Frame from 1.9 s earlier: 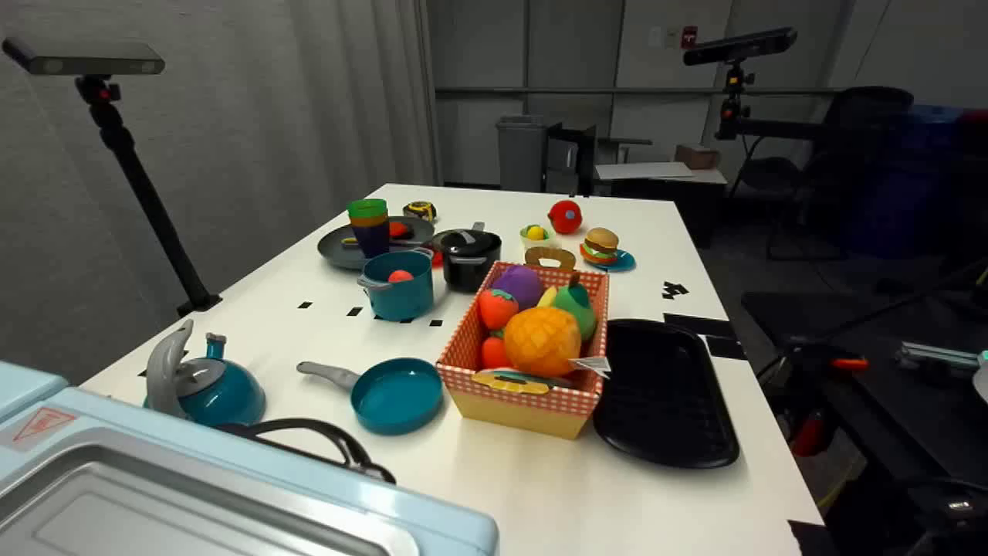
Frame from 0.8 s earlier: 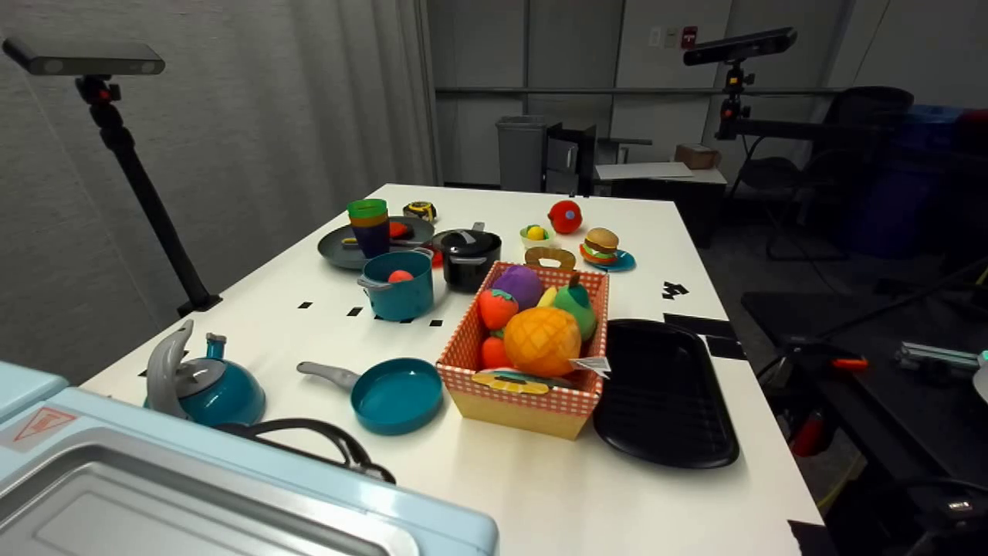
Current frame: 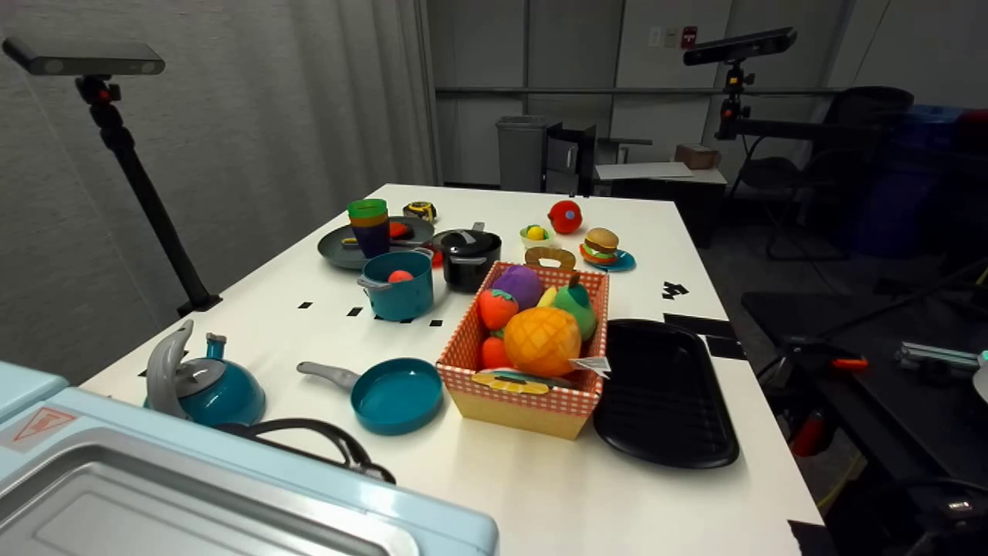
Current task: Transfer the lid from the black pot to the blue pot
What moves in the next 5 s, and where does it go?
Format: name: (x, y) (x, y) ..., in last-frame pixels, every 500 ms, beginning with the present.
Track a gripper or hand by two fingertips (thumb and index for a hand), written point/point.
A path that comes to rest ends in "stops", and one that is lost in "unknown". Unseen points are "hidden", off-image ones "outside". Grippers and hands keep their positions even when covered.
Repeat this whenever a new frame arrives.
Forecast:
gripper: outside outside outside outside outside outside outside outside outside/(796, 0) outside/(798, 5) outside/(789, 6)

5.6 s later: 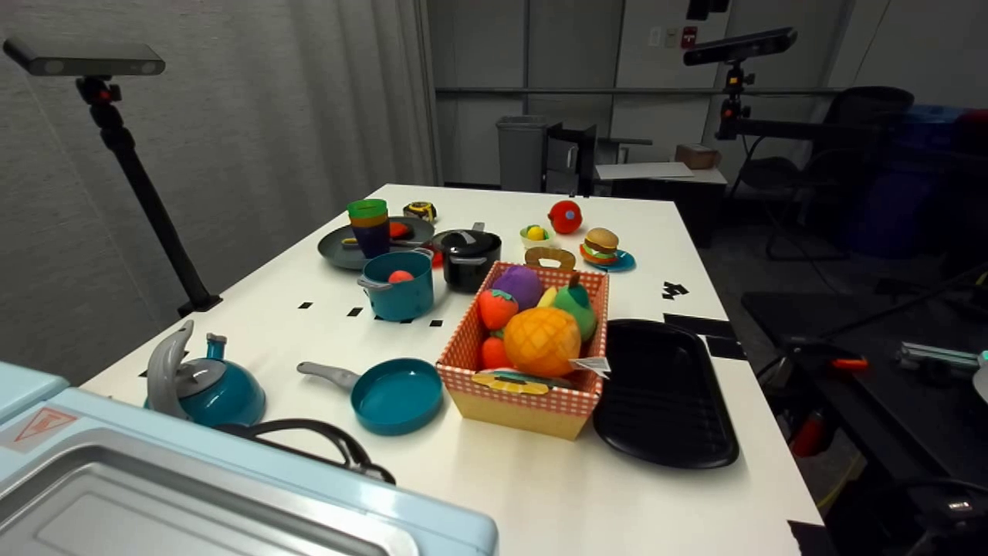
gripper: (717, 9)/(698, 17) (630, 51)/(604, 63) (597, 61)/(567, 73) (597, 64)/(567, 76) (569, 84)/(533, 98) (527, 132)/(489, 148) (498, 159)/(461, 178) (485, 180)/(450, 199) (481, 196)/(447, 215) (482, 210)/(449, 230) (483, 215)/(449, 235)

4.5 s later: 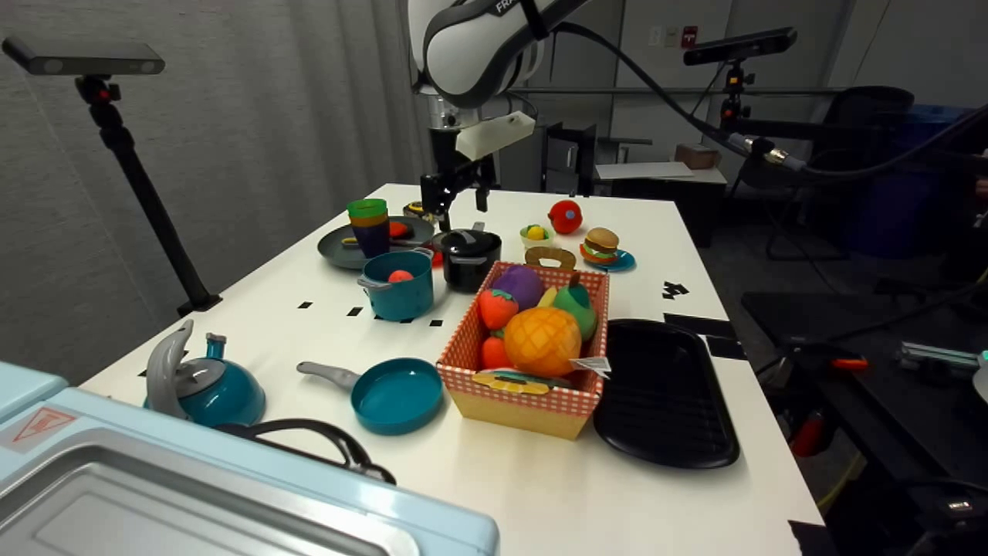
glass pot lid: (471, 242) (471, 242) (471, 242) (451, 229) (432, 215) (411, 203) (364, 212) (380, 232) (392, 245) (397, 256) (398, 261)
human hand: outside (979, 179)/(974, 190) (977, 182)/(973, 193) (971, 163)/(965, 175) (966, 143)/(957, 157) (960, 126)/(950, 142) (963, 145)/(953, 159) (956, 171)/(945, 181) (952, 177)/(941, 188) (945, 180)/(934, 192) (938, 182)/(926, 193)
gripper: (482, 210)/(449, 230) (483, 216)/(449, 235) (480, 223)/(448, 242) (467, 230)/(451, 240) (458, 230)/(452, 233) (412, 192)/(405, 194) (368, 201)/(361, 204) (382, 221)/(375, 224) (395, 233)/(388, 236) (406, 244)/(399, 248) (404, 246)/(397, 249)

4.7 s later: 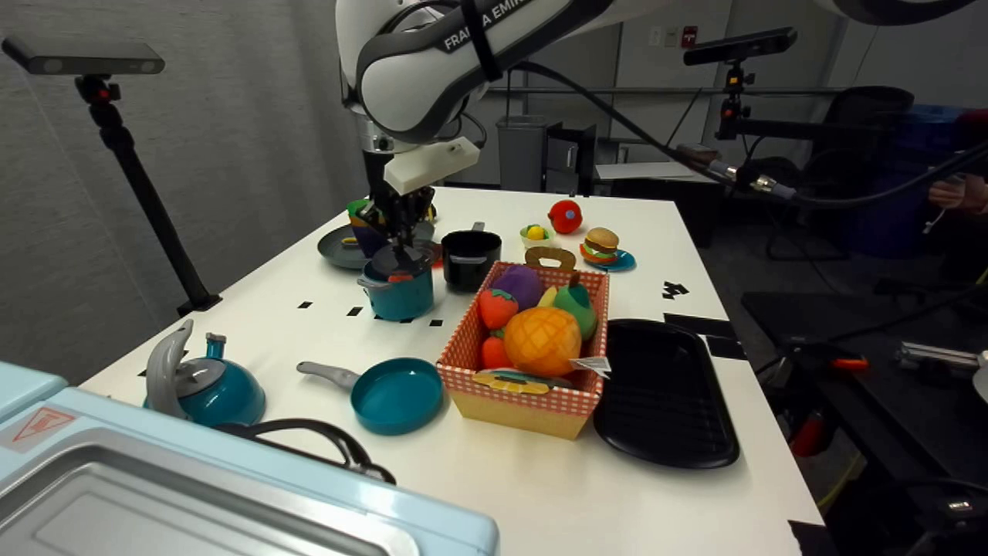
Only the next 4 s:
human hand: (942, 182)/(929, 193) (935, 181)/(923, 193) (936, 181)/(923, 193) (963, 140)/(959, 158) outside outside outside outside outside
gripper: (408, 247)/(401, 251) (401, 245)/(394, 248) (401, 246)/(392, 251) (411, 233)/(376, 249) (413, 202)/(367, 219) (424, 176)/(381, 194) (450, 153)/(411, 172) (499, 144)/(469, 164) (553, 152)/(534, 174)

